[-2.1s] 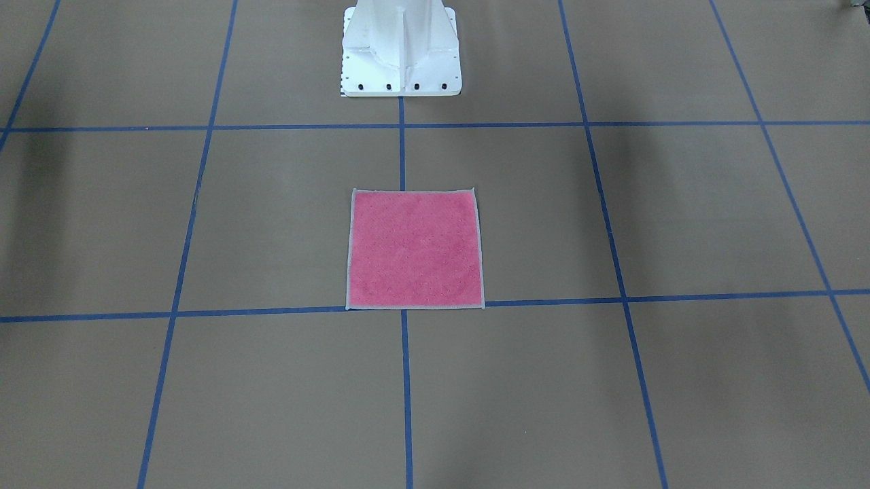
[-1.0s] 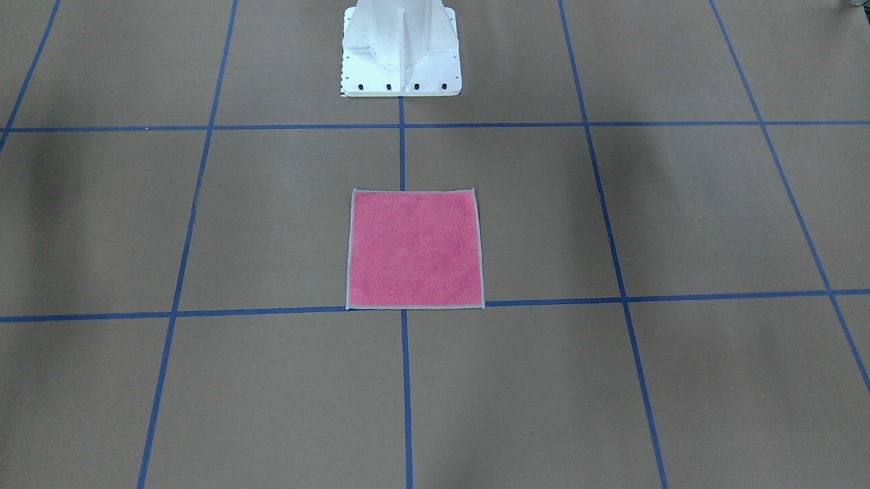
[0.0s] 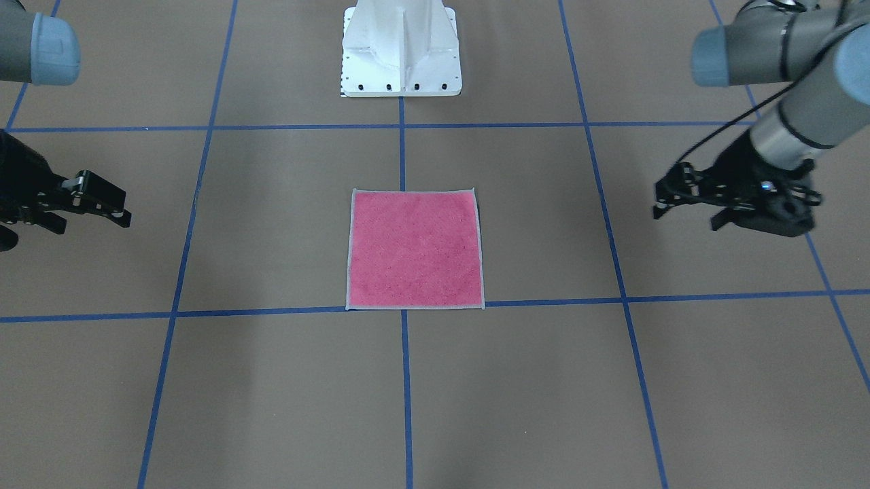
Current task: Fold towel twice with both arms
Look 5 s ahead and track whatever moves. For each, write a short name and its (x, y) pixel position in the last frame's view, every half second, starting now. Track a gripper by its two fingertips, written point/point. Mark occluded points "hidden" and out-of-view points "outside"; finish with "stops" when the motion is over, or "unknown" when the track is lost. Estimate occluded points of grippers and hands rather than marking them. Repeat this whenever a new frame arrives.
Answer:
robot's left gripper: (709, 226)/(655, 215) (570, 201)/(525, 195) (496, 201)/(455, 201) (485, 205)/(447, 206) (478, 205)/(450, 206) (472, 202)/(453, 203) (462, 201)/(461, 201) stops
robot's right gripper: (128, 222)/(67, 229) (215, 203)/(162, 219) (260, 203)/(210, 219) (273, 198)/(225, 213) (276, 197)/(228, 211) (280, 196)/(232, 209) (288, 191)/(241, 203) (322, 192)/(275, 198) (364, 196)/(319, 198) (375, 200)/(332, 203) (379, 198)/(341, 200)

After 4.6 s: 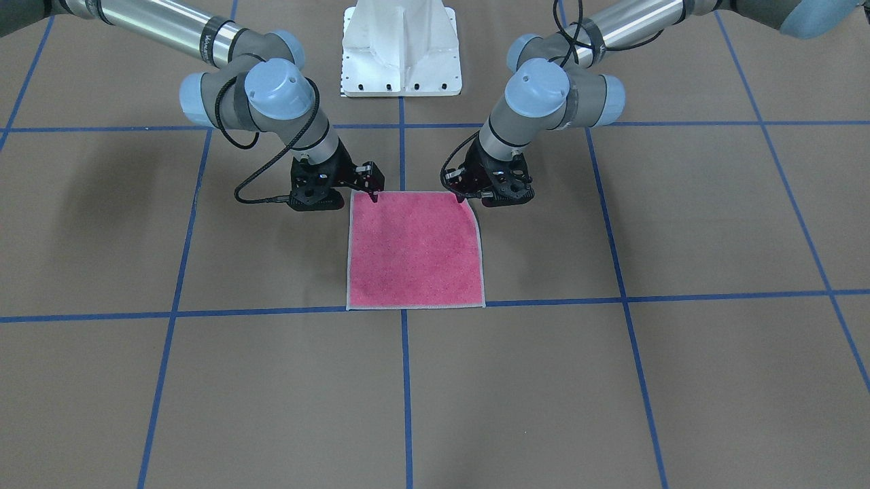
pink and grey towel: (415, 250) (415, 250) (415, 250) (415, 250) (415, 250) (415, 250) (415, 255) (415, 263) (415, 270) (415, 274) (415, 278)
robot's left gripper: (459, 201)/(458, 201) (460, 201)/(459, 201) (460, 201)/(460, 201) (459, 201)/(459, 201) (458, 201)/(458, 201) (457, 200)/(457, 200) (461, 212)/(461, 212) (472, 228)/(471, 228) (465, 241)/(465, 241) (470, 250)/(469, 250) (469, 265)/(469, 265)
robot's right gripper: (375, 200)/(333, 203) (380, 197)/(342, 199) (381, 197)/(345, 199) (372, 200)/(356, 201) (364, 199)/(364, 199) (364, 196)/(364, 196) (358, 205)/(358, 205) (352, 220)/(351, 220) (357, 240)/(357, 240) (354, 254)/(354, 254) (356, 264)/(356, 263)

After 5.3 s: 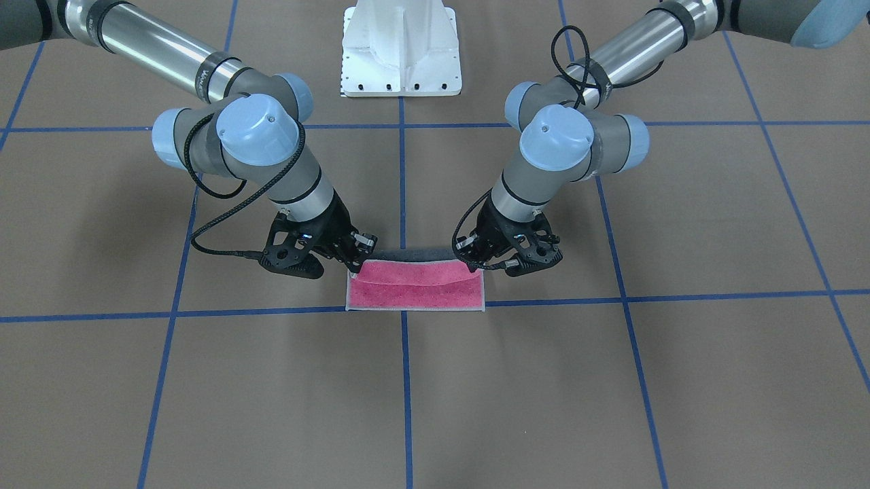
robot's left gripper: (471, 269)/(471, 270) (475, 276)/(475, 276) (475, 277)/(475, 277) (474, 277)/(473, 277) (492, 270)/(455, 279) (494, 269)/(452, 279) (483, 274)/(442, 284) (470, 272)/(429, 282) (455, 284)/(413, 295) (450, 294)/(407, 304) (453, 314)/(410, 326)
robot's right gripper: (358, 270)/(358, 270) (356, 278)/(356, 278) (355, 279)/(355, 279) (354, 282)/(353, 281) (363, 287)/(336, 282) (369, 288)/(324, 278) (352, 295)/(306, 286) (321, 305)/(274, 296) (298, 308)/(251, 299) (272, 312)/(225, 303) (265, 305)/(219, 297)

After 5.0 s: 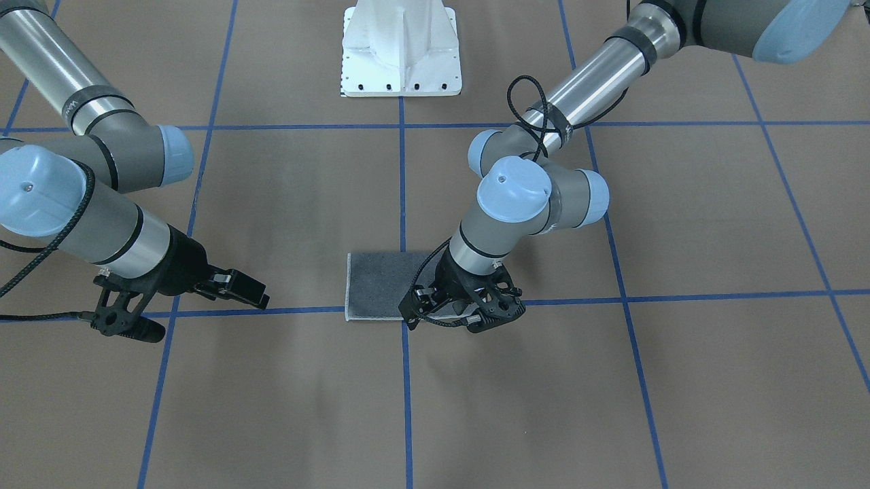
pink and grey towel: (415, 285) (415, 285) (415, 285) (415, 285) (416, 285) (417, 285) (413, 283) (411, 248) (409, 213) (419, 206) (423, 202)
robot's left gripper: (453, 314)/(410, 326) (479, 330)/(433, 344) (502, 334)/(456, 347) (509, 335)/(463, 348) (510, 336)/(464, 349) (509, 335)/(463, 348) (510, 336)/(464, 349) (512, 337)/(466, 351) (522, 340)/(477, 353) (526, 341)/(480, 354) (529, 342)/(484, 355)
robot's right gripper: (265, 305)/(219, 297) (299, 277)/(255, 267) (353, 266)/(313, 252) (376, 274)/(335, 260) (377, 272)/(337, 258) (368, 270)/(347, 262) (354, 260)/(353, 260) (355, 213)/(354, 213) (401, 158)/(400, 158) (431, 148)/(430, 148) (456, 147)/(419, 149)

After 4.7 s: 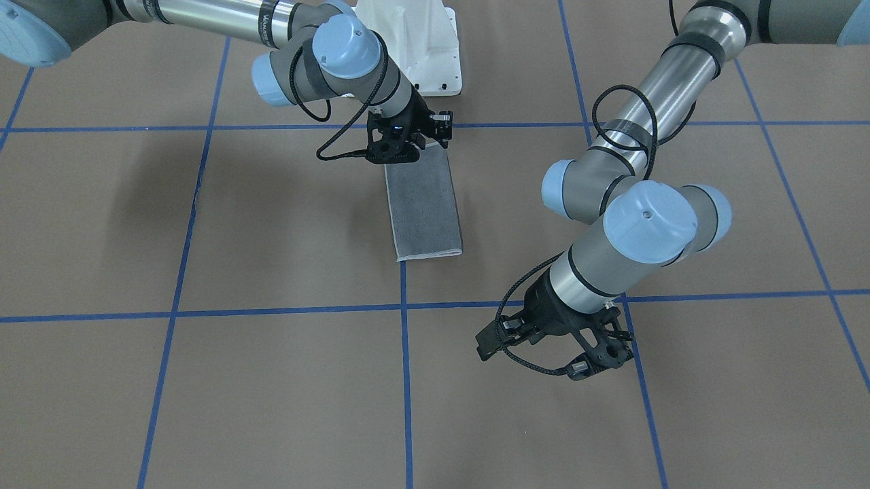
robot's left gripper: (527, 342)/(482, 355) (533, 335)/(489, 348) (562, 287)/(525, 302) (520, 202)/(488, 216) (469, 139)/(437, 150) (458, 136)/(425, 146) (443, 144)/(418, 153) (442, 148)/(420, 155) (439, 149)/(423, 154) (427, 147)/(426, 147) (431, 169)/(431, 169)
robot's right gripper: (443, 146)/(430, 147) (449, 159)/(406, 159) (375, 204)/(330, 203) (299, 245)/(253, 248) (285, 259)/(238, 261) (286, 259)/(239, 262) (285, 260)/(239, 263) (286, 260)/(239, 263) (286, 261)/(239, 262) (288, 260)/(241, 261) (292, 257)/(246, 260)

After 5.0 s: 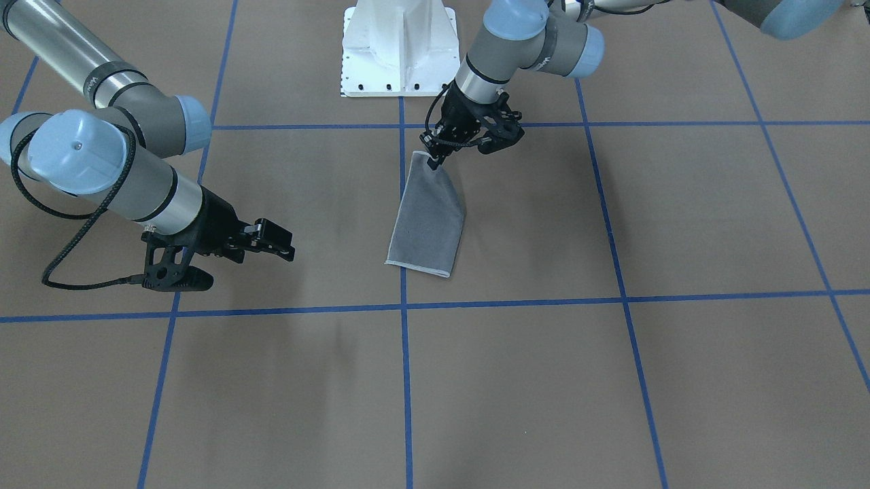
pink and grey towel: (427, 219) (426, 234) (426, 250) (426, 263) stops
robot's left gripper: (431, 169)/(431, 169) (417, 220)/(417, 220) (415, 249)/(414, 249) (420, 261)/(419, 261) (416, 266)/(412, 269) (435, 264)/(402, 284) (438, 274)/(405, 294) (436, 281)/(403, 302) (452, 294)/(419, 317) (553, 318)/(518, 340) (754, 305)/(711, 316)
robot's right gripper: (292, 257)/(246, 260) (294, 256)/(247, 259) (295, 255)/(249, 258) (296, 255)/(249, 258) (297, 254)/(251, 257) (299, 254)/(253, 257) (299, 255)/(253, 257) (298, 256)/(252, 258) (297, 259)/(251, 261) (267, 278)/(219, 279) (171, 300)/(117, 305)

